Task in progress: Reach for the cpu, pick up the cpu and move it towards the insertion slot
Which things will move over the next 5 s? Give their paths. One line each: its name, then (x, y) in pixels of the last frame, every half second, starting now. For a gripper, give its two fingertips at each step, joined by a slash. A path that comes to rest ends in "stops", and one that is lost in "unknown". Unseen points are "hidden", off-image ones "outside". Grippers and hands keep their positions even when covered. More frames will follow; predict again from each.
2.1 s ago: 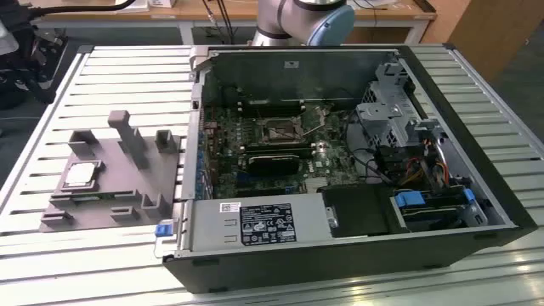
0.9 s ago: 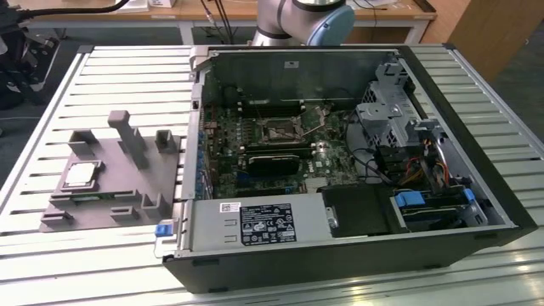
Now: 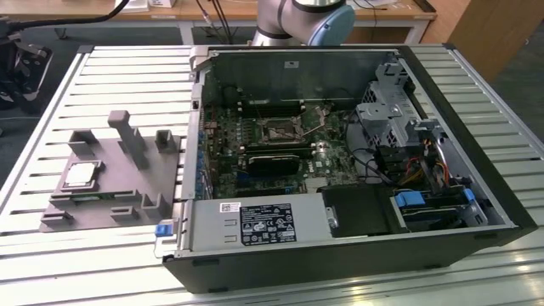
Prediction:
gripper: (40, 114)/(39, 114) (40, 119)/(39, 119) (48, 124)/(36, 124) (59, 127)/(30, 128) (68, 129)/(26, 131) (75, 132)/(22, 134) (78, 136)/(25, 138) (80, 138)/(28, 141) (82, 142)/(31, 144) (84, 144)/(34, 147) (86, 147)/(36, 149)

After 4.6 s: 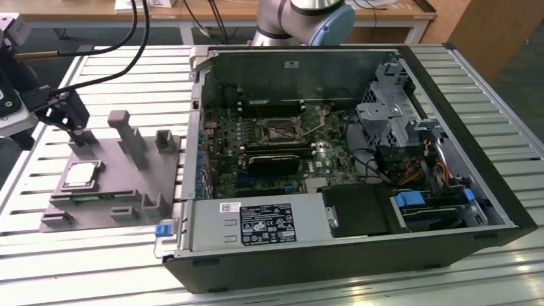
gripper: (85, 145)/(35, 148) (86, 147)/(37, 150) (87, 149)/(38, 151) (89, 150)/(40, 153) (89, 152)/(41, 154) (90, 154)/(42, 157) (89, 157)/(41, 159) (90, 160)/(44, 162) (92, 163)/(47, 165) (94, 165)/(50, 167) (96, 167)/(52, 169)

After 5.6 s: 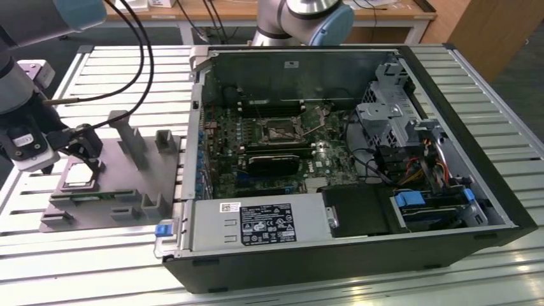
silver square CPU: (80, 174) (80, 174) (80, 174) (80, 174) (80, 174) (80, 174) (79, 174) (79, 174) (77, 172) (75, 169) (72, 166)
gripper: (96, 168)/(53, 170) (98, 170)/(55, 172) (100, 170)/(58, 172) (99, 171)/(62, 173) (100, 172)/(62, 173) (99, 172)/(62, 173) (99, 172)/(62, 173) (96, 173)/(68, 174) (94, 172)/(68, 173) (92, 169)/(65, 170) (89, 165)/(62, 166)

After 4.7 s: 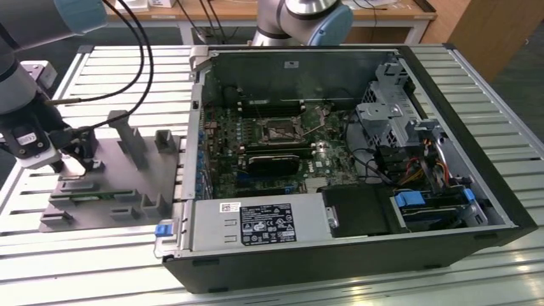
silver square CPU: (74, 168) (70, 164) (66, 160) (61, 154) (56, 149) (50, 142) (44, 136) (37, 128) (31, 121) (24, 115) (16, 107)
gripper: (90, 167)/(64, 168) (87, 163)/(60, 164) (84, 159)/(56, 160) (80, 154)/(51, 155) (76, 150)/(47, 151) (71, 144)/(41, 145) (66, 137)/(34, 138) (61, 131)/(28, 131) (55, 124)/(22, 125) (50, 117)/(15, 118) (44, 110)/(8, 110)

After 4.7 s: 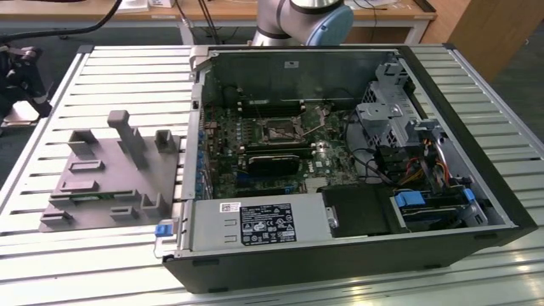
silver square CPU: (21, 113) (13, 103) (6, 92) (2, 82) hidden hidden (3, 68) (6, 68) (12, 67) (24, 68) (37, 68)
gripper: (48, 115)/(13, 115) (41, 107)/(5, 107) (33, 97)/outside (24, 86)/outside (15, 75)/outside (19, 73)/outside (28, 73)/outside (34, 73)/outside (43, 73)/(3, 73) (55, 74)/(15, 73) (67, 74)/(27, 73)

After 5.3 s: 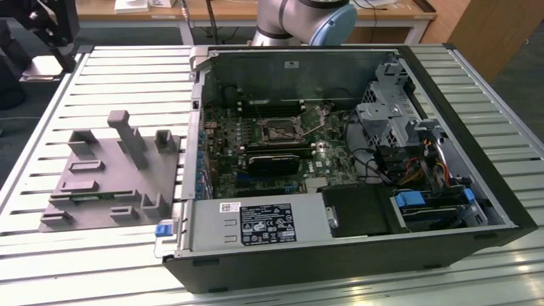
silver square CPU: (44, 68) (62, 68) (81, 68) (100, 69) (119, 69) (137, 69) (155, 69) (173, 69) (189, 68) (203, 67) (215, 64)
gripper: (76, 74)/(36, 74) (93, 74)/(54, 74) (112, 75)/(74, 75) (131, 76)/(94, 75) (150, 76)/(114, 76) (168, 77)/(133, 76) (186, 77)/(151, 76) (204, 77)/(169, 77) (219, 77)/(185, 77) (234, 76)/(201, 76) (246, 73)/(214, 73)

